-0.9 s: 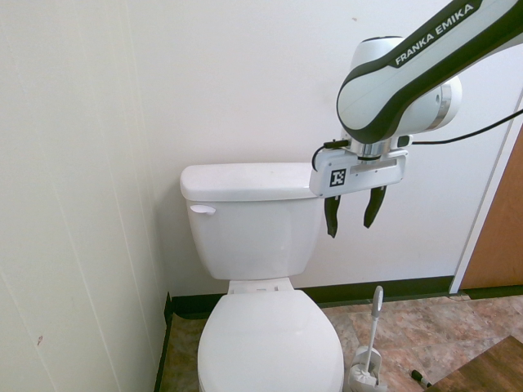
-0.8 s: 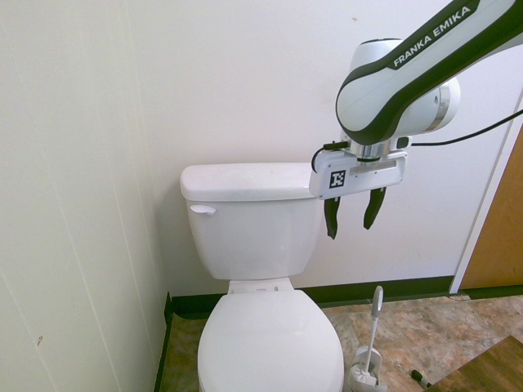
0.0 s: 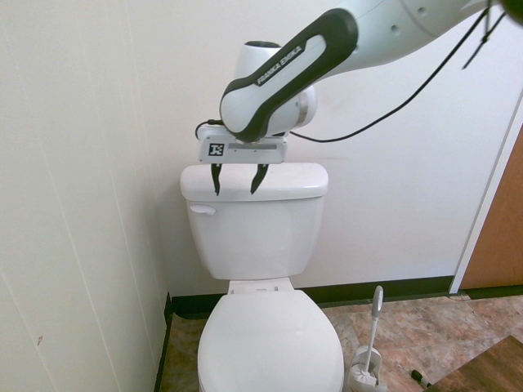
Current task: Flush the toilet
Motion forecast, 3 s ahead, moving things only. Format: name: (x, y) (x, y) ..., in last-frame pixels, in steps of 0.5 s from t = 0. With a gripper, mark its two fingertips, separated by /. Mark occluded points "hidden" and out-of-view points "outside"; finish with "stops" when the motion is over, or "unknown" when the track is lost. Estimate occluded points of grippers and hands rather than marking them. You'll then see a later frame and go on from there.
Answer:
robot gripper: (217, 195)/(252, 194) (188, 198)/(222, 196) (183, 199)/(209, 198) (189, 201)/(203, 200) (198, 203)/(200, 203) (198, 212)/(201, 211) (198, 215)/(200, 214)

